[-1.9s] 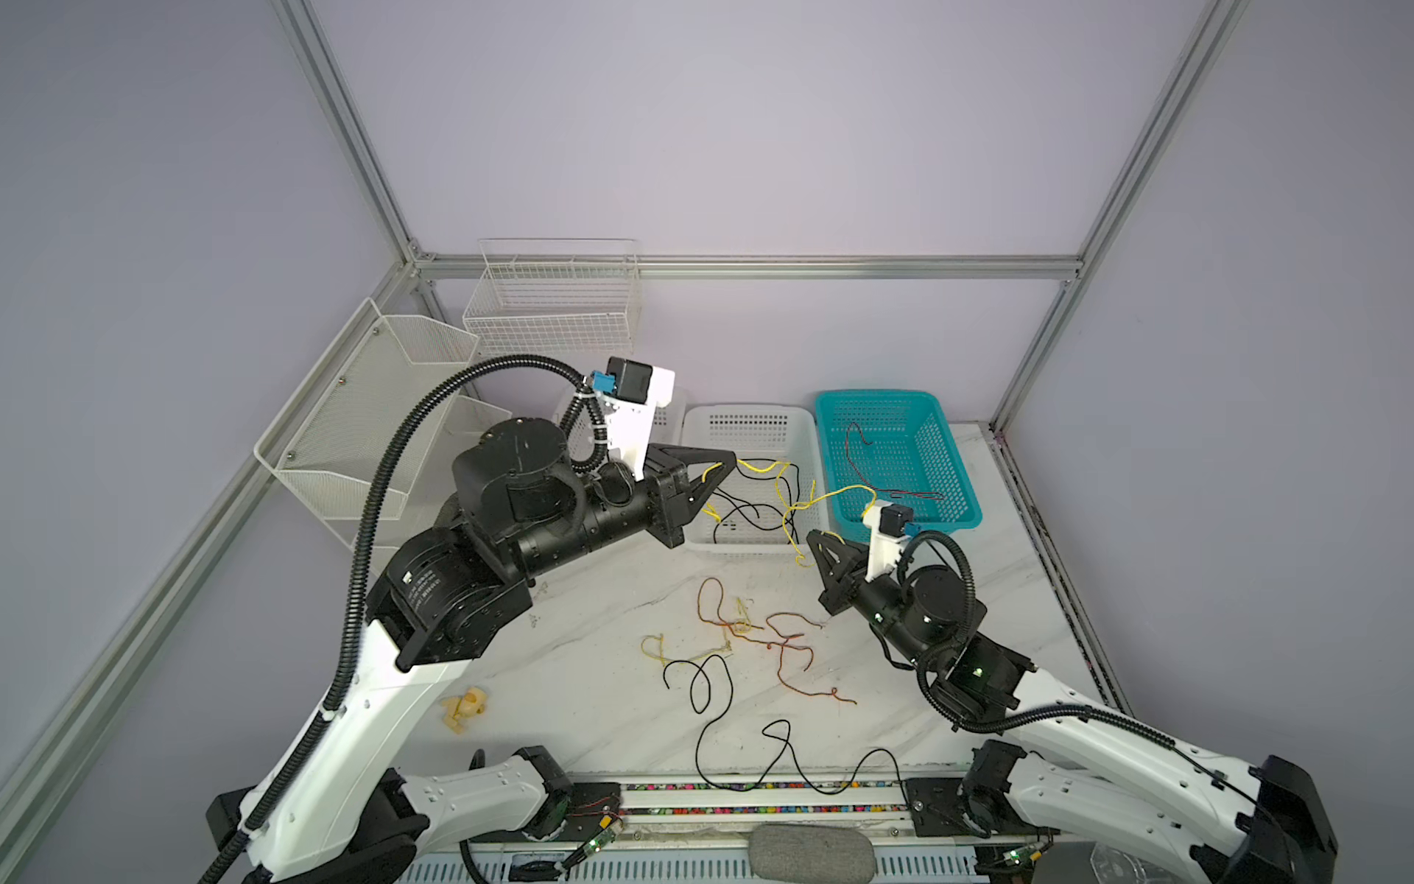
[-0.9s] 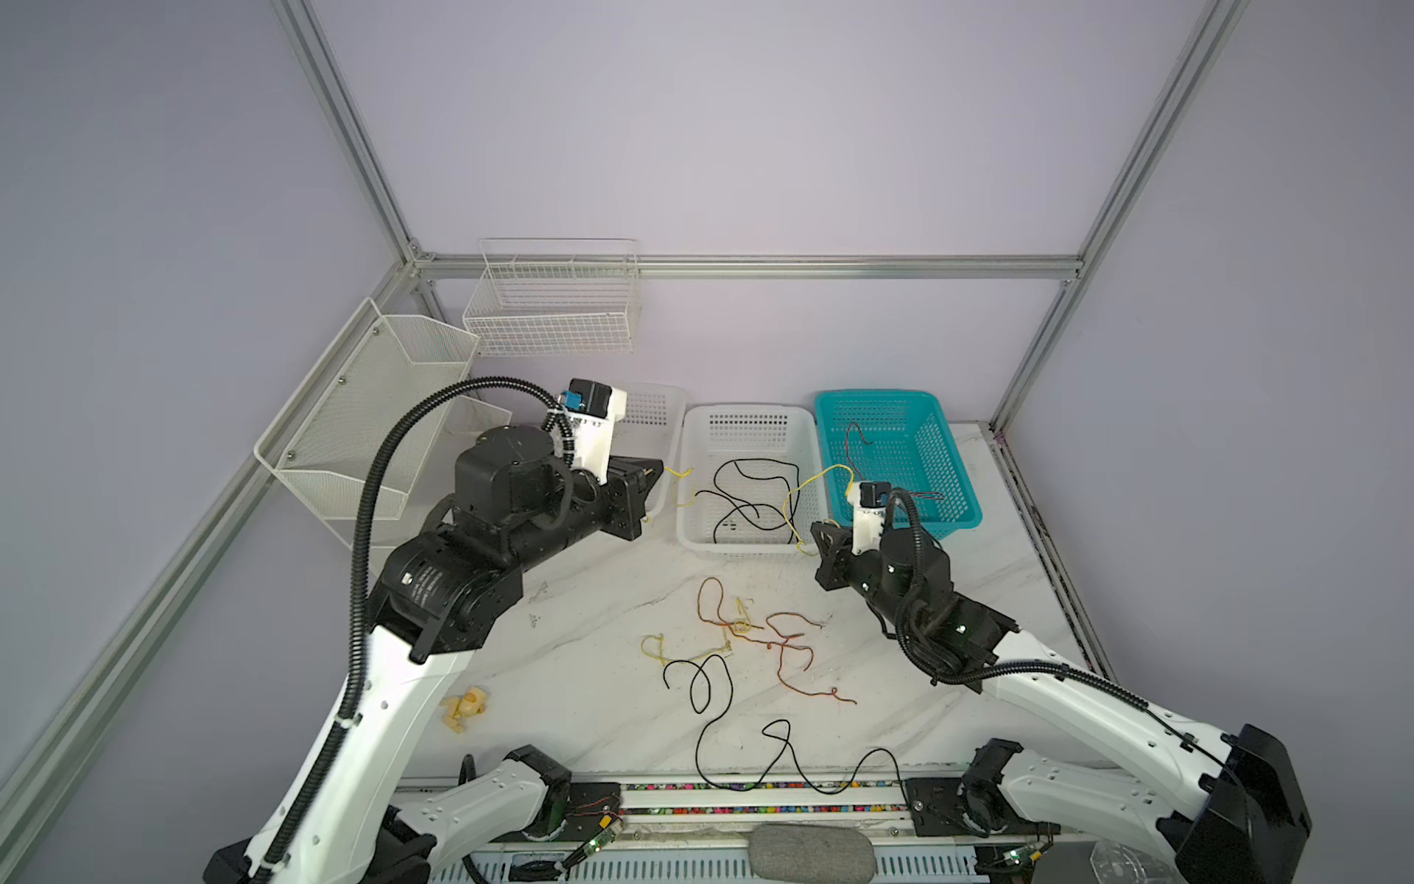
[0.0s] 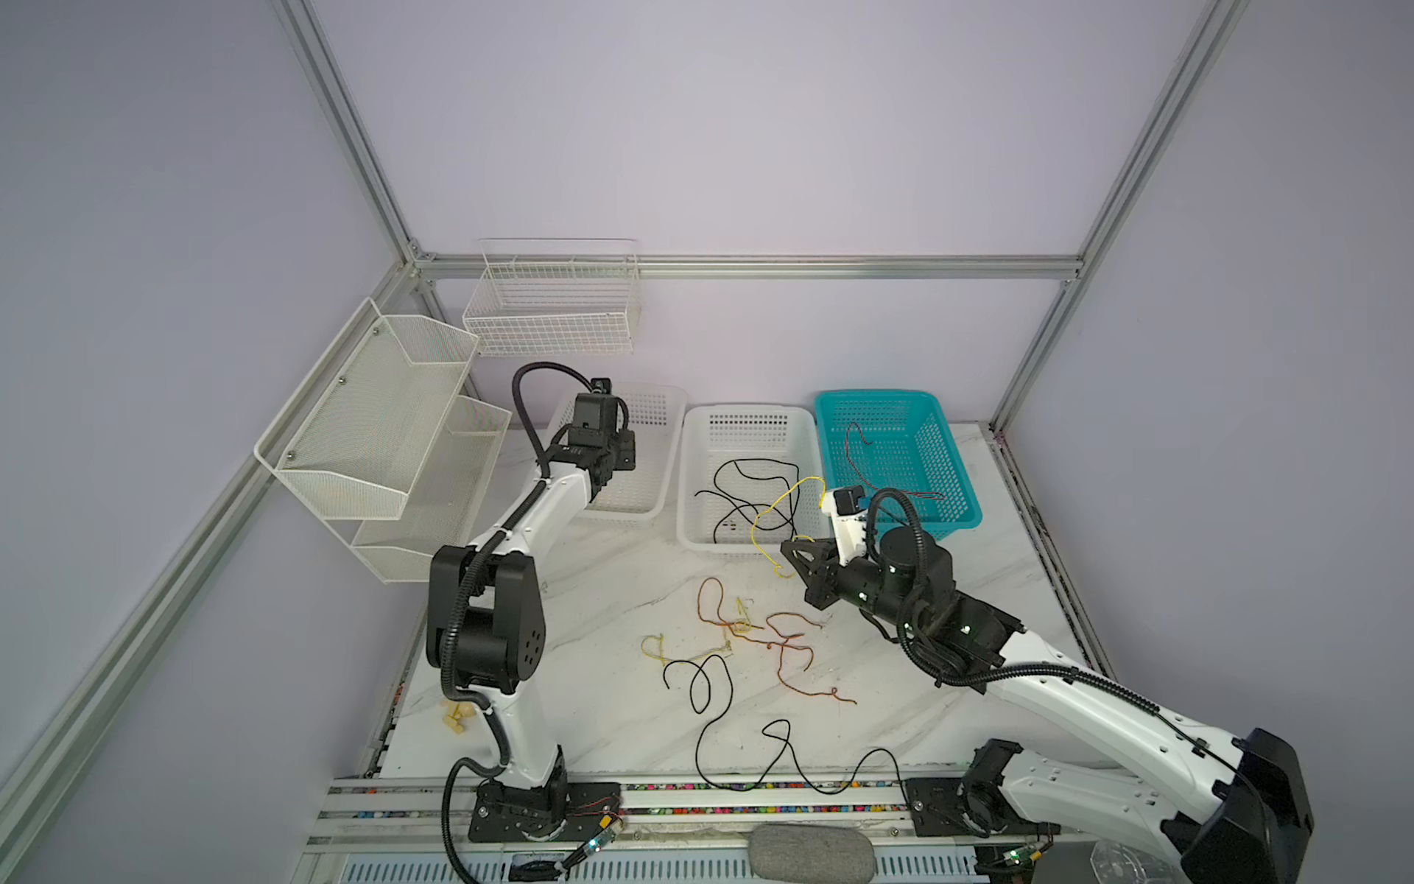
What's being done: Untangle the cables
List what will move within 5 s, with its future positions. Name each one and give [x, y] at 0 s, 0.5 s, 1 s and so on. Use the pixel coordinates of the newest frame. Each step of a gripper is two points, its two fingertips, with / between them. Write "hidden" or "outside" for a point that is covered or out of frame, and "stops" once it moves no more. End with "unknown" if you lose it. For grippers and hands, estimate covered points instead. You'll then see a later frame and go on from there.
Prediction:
yellow cable: [780, 515] [756, 528] [696, 506] [621, 457] [604, 463] [603, 468] [607, 478] stops
black cable: [764, 734] [764, 734] [764, 734] [764, 734] [764, 734] [764, 734] [764, 734] [764, 734] [764, 734] [763, 732] [736, 698]
robot's left gripper: [607, 441]/[616, 441] [594, 442]/[620, 442] [530, 405]/[593, 386] [496, 528]/[562, 503] [495, 555]/[560, 530] [496, 556]/[562, 532] [510, 562]/[574, 541] [519, 569]/[583, 550] stops
robot's right gripper: [782, 547]/[784, 546] [762, 564]/[763, 563] [705, 537]/[706, 537] [640, 497]/[641, 497] [629, 485]/[630, 485] [624, 484]/[640, 479] [659, 471]/[682, 462] [750, 652]/[770, 636] [775, 736]/[793, 720] [772, 726]/[788, 715] [751, 660]/[752, 659]

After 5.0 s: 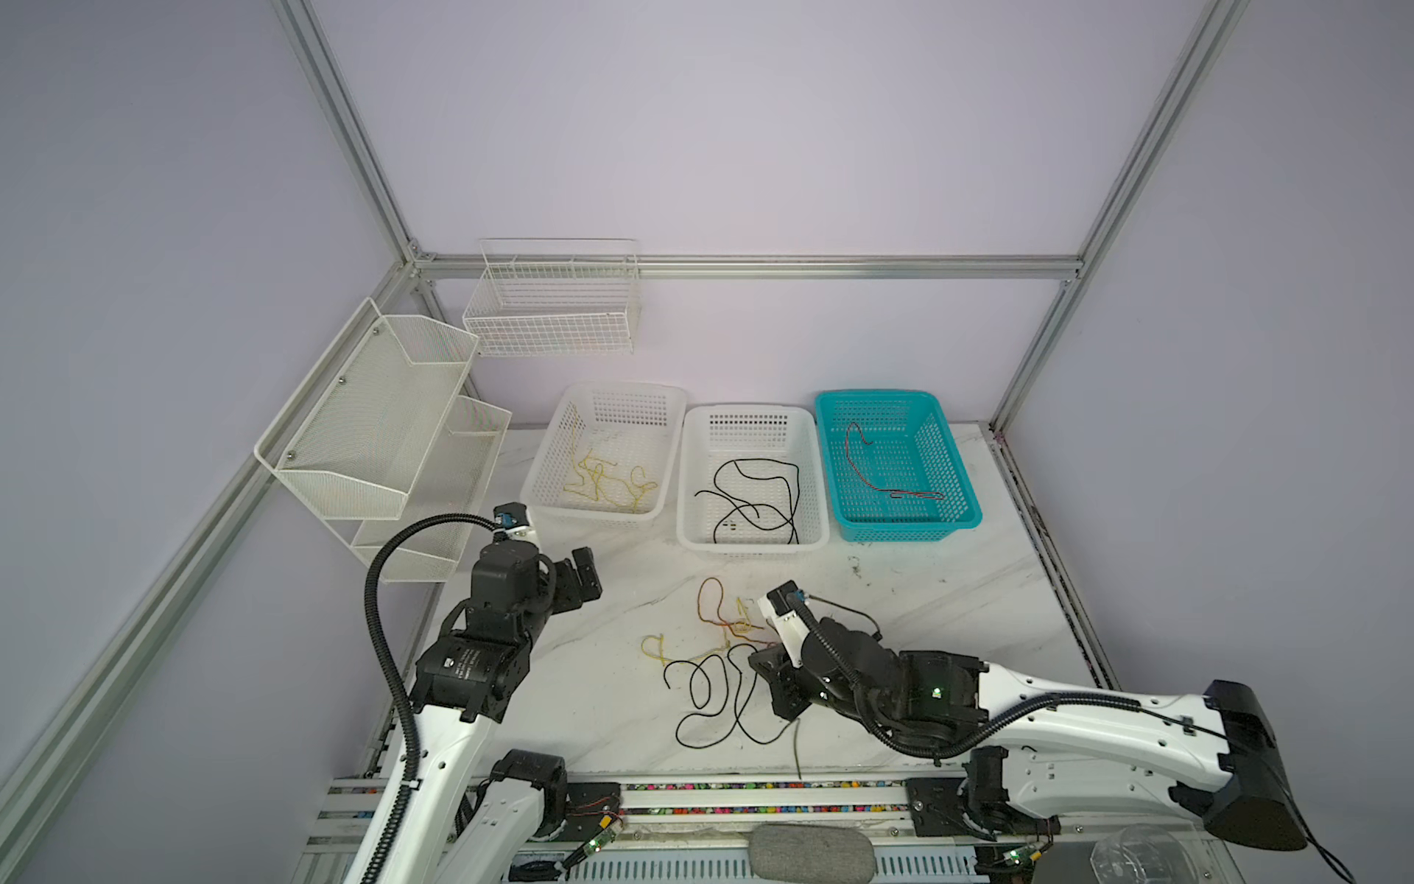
black cable: [736, 698] [734, 599] [758, 446] [750, 438] [738, 478] stops
red cable: [745, 625] [745, 625] [745, 625] [745, 625] [745, 625] [745, 625] [743, 624] [741, 613] [737, 563] [829, 457] [902, 433]
yellow cable: [703, 639] [703, 639] [703, 639] [703, 639] [703, 639] [703, 639] [703, 639] [707, 639] [727, 642] stops
robot's left gripper: [527, 568]/[591, 553] [528, 568]/[591, 553] [528, 568]/[592, 553] [529, 567]/[592, 552] [530, 567]/[594, 553] [531, 566]/[594, 553] [532, 569]/[596, 556] [533, 569]/[596, 556] [533, 569]/[596, 556] [542, 570]/[604, 558] [628, 624]/[678, 608]
robot's right gripper: [751, 660]/[752, 659] [755, 544]/[757, 543] [795, 350]/[797, 350] [775, 361]/[777, 361] [753, 446]/[772, 446] [780, 582]/[804, 577] [792, 652]/[815, 647] [790, 652]/[801, 649] [765, 637]/[766, 636] [846, 506]/[848, 506] [889, 484]/[890, 484]

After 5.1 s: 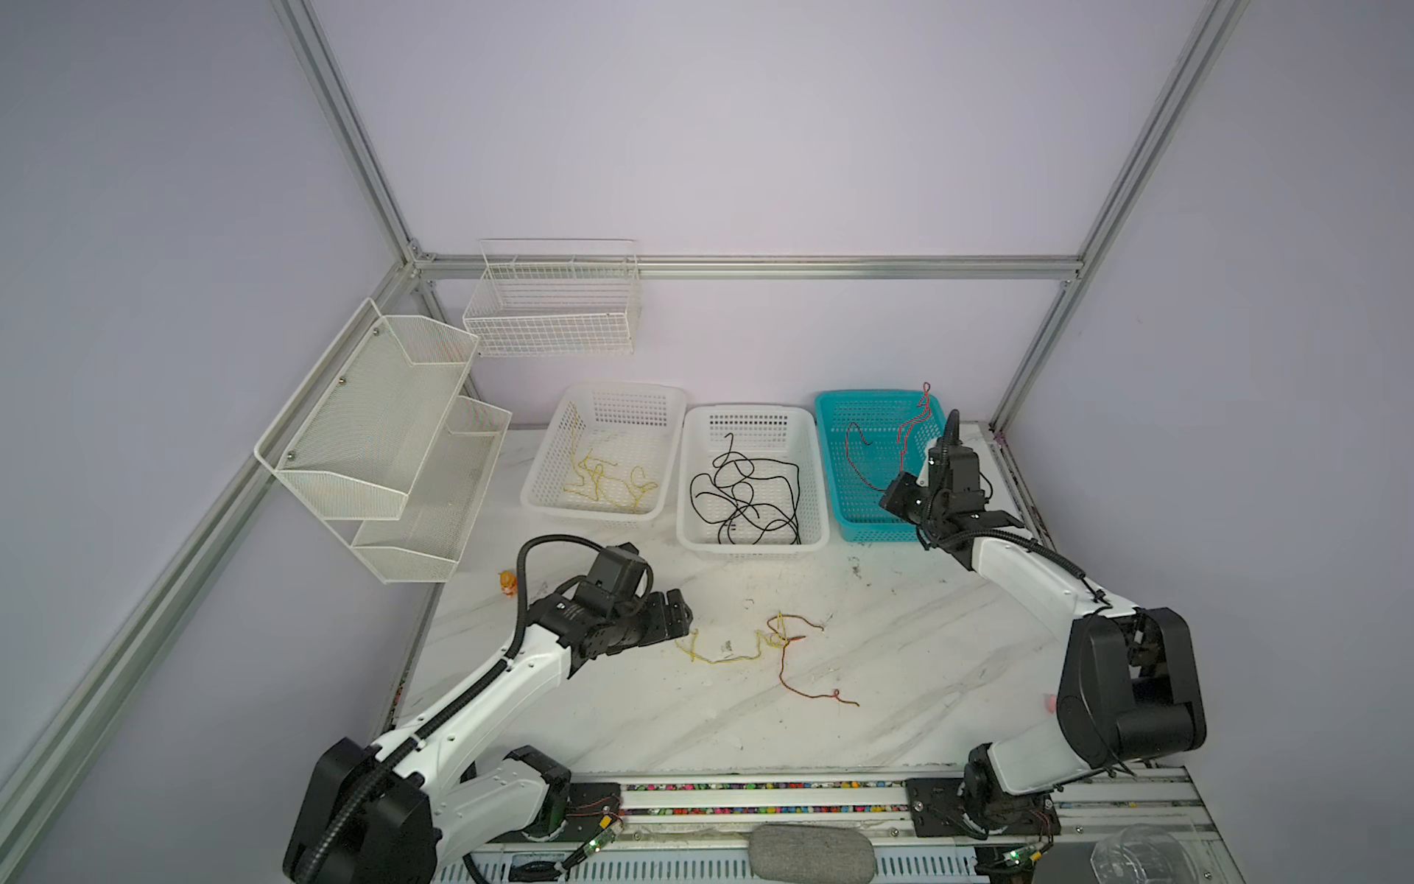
red cable: [915, 433] [883, 454] [857, 470] stops
yellow cable: [736, 643] [736, 643] [736, 643] [737, 636] [731, 589] [673, 507] [627, 484] stops
red cable: [802, 661] [802, 661] [802, 661] [802, 661] [802, 661] [802, 660] [800, 657] [804, 648] [813, 607] [854, 528] [915, 440]
robot's left gripper: [642, 629]/[690, 615] [669, 642]/[699, 635] [692, 642]/[695, 641] [691, 639]/[692, 639] [687, 588]/[689, 588] [614, 504]/[616, 504] [589, 489]/[590, 489] [588, 495]/[590, 494] [574, 488]/[607, 473] [587, 430]/[645, 416] [585, 522]/[647, 515]
robot's right gripper: [889, 488]/[890, 489] [884, 478]/[901, 488] [844, 529]/[863, 534] [842, 603]/[861, 607] [815, 629]/[833, 633] [803, 624]/[820, 626] [808, 623]/[812, 623] [812, 612]/[813, 612] [825, 570]/[826, 570] [856, 468]/[857, 468] [915, 424]/[917, 425]

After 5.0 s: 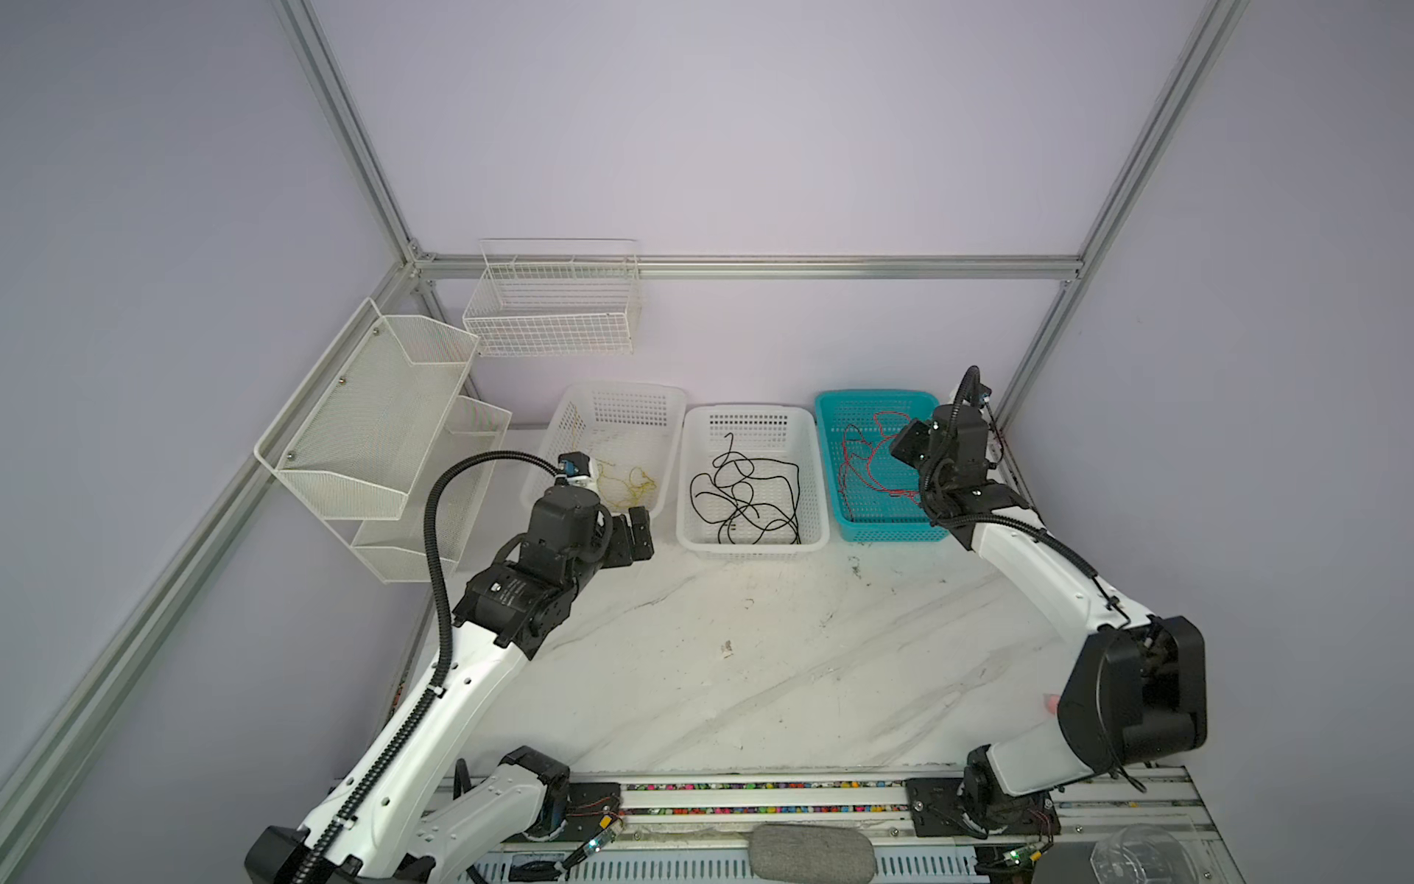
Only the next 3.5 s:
red cable: [915, 440] [896, 469] stops
robot's left gripper: [585, 522]/[647, 515] [575, 553]/[637, 546] [569, 543]/[632, 535] [525, 546]/[586, 535] [499, 554]/[556, 536] [514, 548]/[569, 533] [530, 542]/[584, 533] [530, 539]/[585, 530]
robot's right gripper: [915, 424]/[917, 425] [911, 433]/[928, 444] [917, 389]/[962, 415] [933, 463]/[990, 487] [927, 495]/[982, 513] [915, 502]/[968, 517] stops

